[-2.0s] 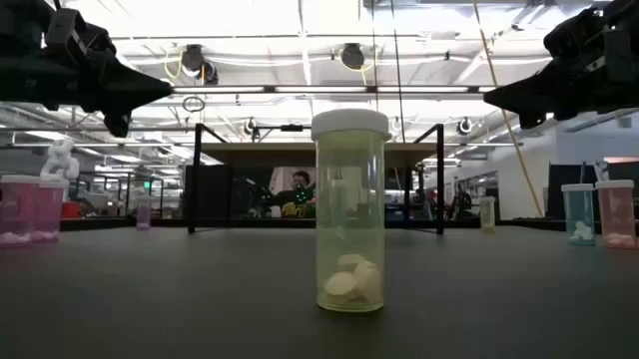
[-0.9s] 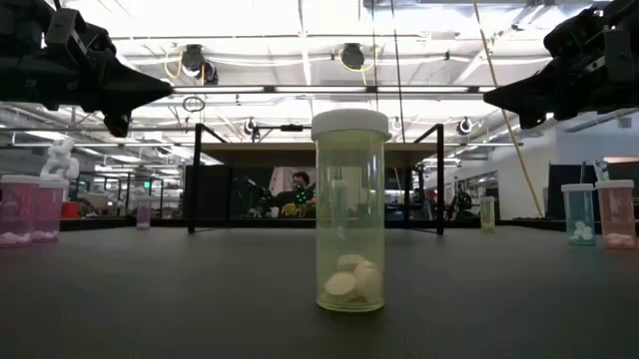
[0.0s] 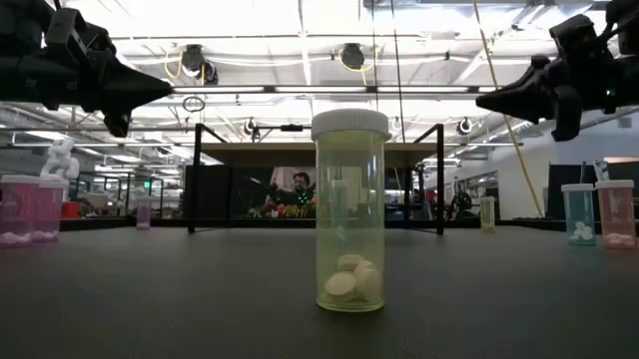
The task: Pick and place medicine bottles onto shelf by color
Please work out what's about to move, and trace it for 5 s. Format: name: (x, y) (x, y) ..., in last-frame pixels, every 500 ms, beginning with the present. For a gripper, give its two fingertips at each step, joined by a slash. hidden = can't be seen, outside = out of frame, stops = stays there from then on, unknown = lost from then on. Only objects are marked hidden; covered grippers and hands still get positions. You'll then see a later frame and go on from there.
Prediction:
left gripper: (172, 91)/(172, 88) (171, 68)/(171, 64) (173, 76)/(173, 71) (156, 84)/(168, 75) (144, 133)/(163, 127) (134, 176)/(159, 172) (128, 191)/(157, 189) (126, 201)/(155, 198) (126, 203)/(155, 199) (130, 202)/(149, 200) (130, 202)/(148, 200)
right gripper: (476, 103)/(476, 99) (486, 43)/(486, 40) (493, 39)/(493, 36) (485, 61)/(485, 58) (462, 64)/(459, 55) (444, 70)/(437, 55) (445, 83)/(434, 64) stops

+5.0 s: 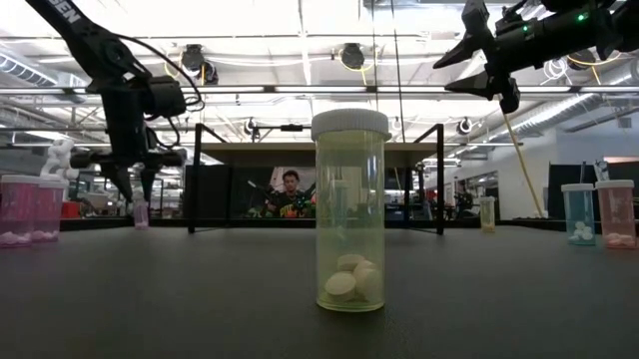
pink pill bottle: (141, 211) (157, 155) (181, 105) (231, 91) (256, 119) (253, 135) (251, 136) (253, 137) stops
left gripper: (130, 202)/(148, 200) (146, 145)/(162, 143) (171, 94)/(185, 92) (221, 81)/(234, 79) (249, 109)/(261, 108) (248, 126)/(260, 127) (245, 127)/(257, 128) (247, 127)/(259, 128) (248, 132)/(260, 133) (247, 132)/(261, 131) (232, 102)/(250, 99)

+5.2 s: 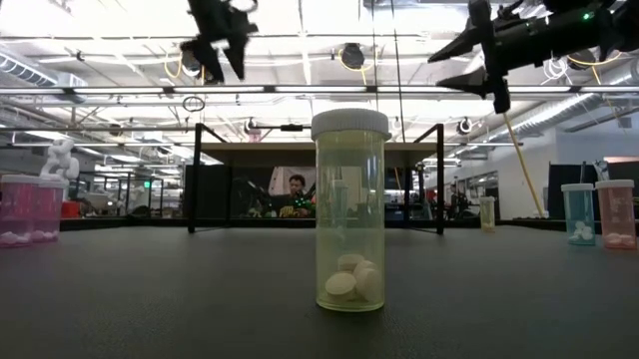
pink pill bottle: (46, 211) (46, 211) (46, 211) (46, 211) (46, 211) (46, 211) (46, 211) (43, 211) (43, 199) (116, 128) (195, 86)
left gripper: (222, 83)/(242, 80) (195, 46)/(214, 36) (152, 49)/(175, 41) (112, 96)/(138, 90) (72, 143)/(102, 139) (32, 189)/(66, 188) (33, 189)/(65, 188) (34, 189)/(60, 187) (35, 174)/(58, 173) (105, 109)/(124, 108) (183, 71)/(200, 69)

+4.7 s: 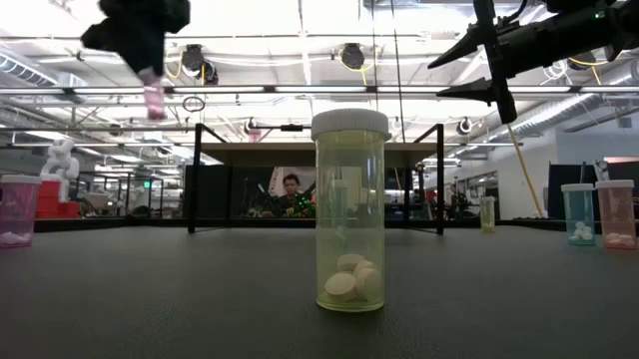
pink pill bottle: (153, 94) (217, 91) (238, 117) (250, 129) (252, 132) (250, 136) stops
left gripper: (142, 78)/(159, 76) (205, 76)/(222, 73) (230, 103)/(243, 101) (243, 115)/(255, 114) (245, 118)/(257, 118) (243, 121)/(256, 122) (243, 123)/(256, 124) (243, 124)/(256, 124) (243, 124)/(256, 124) (242, 125)/(257, 124) (239, 117)/(255, 114)

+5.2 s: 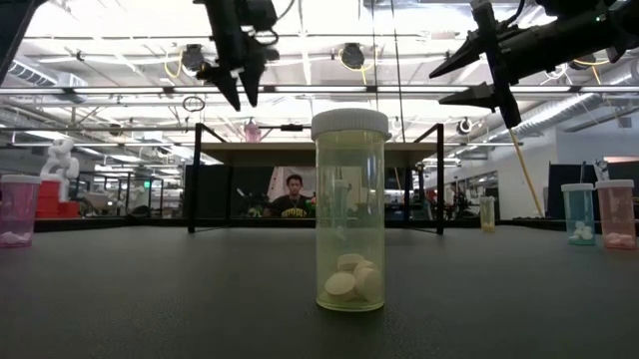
left gripper: (238, 111)/(254, 107) (218, 44)/(233, 36) (150, 71)/(165, 58) (75, 125)/(94, 117) (0, 179)/(24, 177) (0, 182)/(34, 179) (2, 185)/(38, 184) (4, 187)/(38, 188) stops
right gripper: (438, 102)/(429, 76) (438, 102)/(429, 77) (436, 74)/(430, 43) (430, 80)/(423, 49) (424, 86)/(415, 55) (424, 86)/(415, 54) (423, 85)/(415, 54) (423, 86)/(415, 54) (423, 87)/(415, 55) (422, 86)/(414, 54) (424, 94)/(416, 62)

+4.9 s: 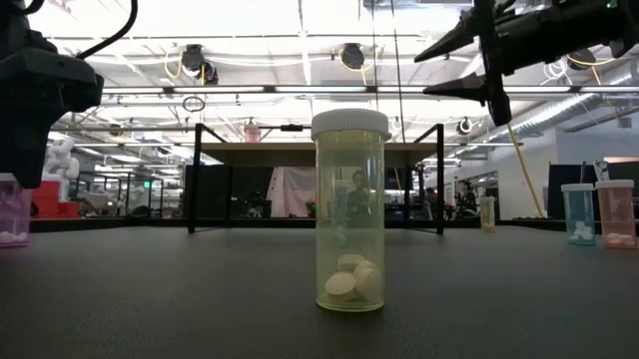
teal pill bottle: (338, 211) (338, 211) (338, 211) (338, 211) (338, 211) (338, 211) (338, 211) (334, 193) (324, 148) (313, 102) (307, 75)
left gripper: (1, 187)/(32, 188) (7, 184)/(41, 184) (15, 179)/(52, 174) (42, 158)/(77, 135) (226, 97)/(248, 59) (297, 147)/(318, 123) (319, 185)/(346, 170) (315, 181)/(344, 169) (308, 136)/(332, 126) (301, 91)/(319, 83) (297, 64)/(312, 57)
right gripper: (422, 92)/(414, 60) (428, 103)/(422, 71) (431, 114)/(427, 83) (401, 121)/(398, 94) (410, 114)/(406, 94) (434, 110)/(428, 89) (445, 108)/(438, 87) (445, 108)/(438, 88) (443, 108)/(436, 89) stops

